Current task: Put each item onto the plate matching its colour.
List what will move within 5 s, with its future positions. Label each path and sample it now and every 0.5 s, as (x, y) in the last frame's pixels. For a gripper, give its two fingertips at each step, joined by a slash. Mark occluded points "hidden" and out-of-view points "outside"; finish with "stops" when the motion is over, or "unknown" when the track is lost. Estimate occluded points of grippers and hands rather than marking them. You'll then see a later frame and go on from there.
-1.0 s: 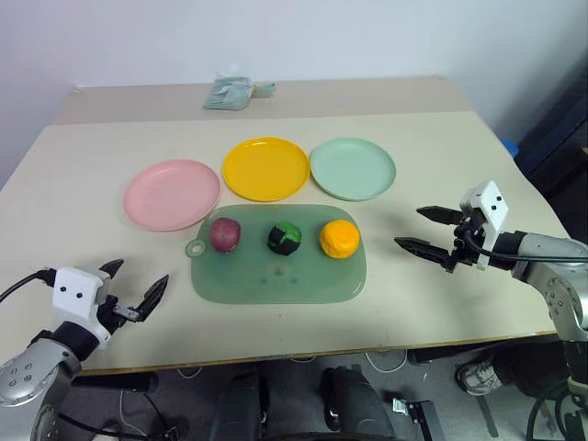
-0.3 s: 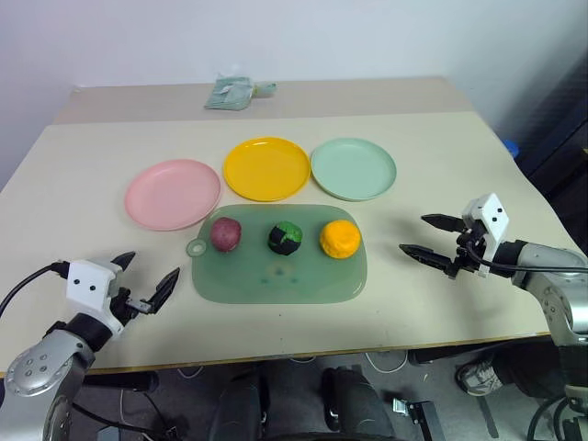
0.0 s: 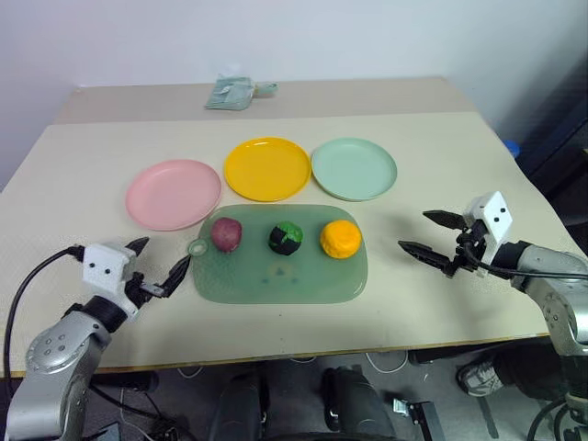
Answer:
purple-red ball: (225, 234) (225, 234) (225, 234) (223, 232) (202, 221) (178, 215) (159, 209) stops
green and black ball: (285, 238) (285, 238) (285, 238) (285, 238) (285, 238) (285, 238) (285, 238) (283, 234) (282, 230) (301, 194) (333, 188)
left gripper: (150, 237)/(191, 255) (197, 219)/(232, 243) (217, 220)/(249, 241) (212, 220)/(239, 233) (182, 214)/(216, 229) (148, 213)/(189, 230) (160, 233)/(199, 256) (171, 248)/(207, 274) (183, 263)/(215, 292) (200, 268)/(230, 299) (219, 256)/(249, 289)
right gripper: (423, 212)/(398, 242) (375, 233)/(358, 275) (353, 229)/(334, 270) (351, 229)/(333, 270) (335, 220)/(315, 261) (317, 209)/(294, 250) (292, 199)/(267, 239) (291, 205)/(270, 235) (289, 210)/(272, 232) (304, 188)/(285, 207) (324, 198)/(305, 225)

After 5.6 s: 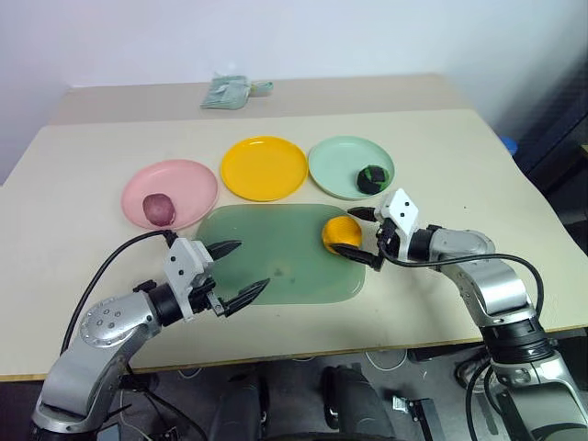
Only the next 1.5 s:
yellow-orange ball: (342, 235) (334, 220) (289, 167) (279, 172)
left gripper: (242, 242)/(271, 278) (243, 245)/(272, 282) (235, 245)/(266, 279) (230, 243)/(263, 276)
right gripper: (347, 210)/(330, 245) (340, 206)/(322, 233) (294, 157)/(274, 180) (279, 156)/(259, 178)

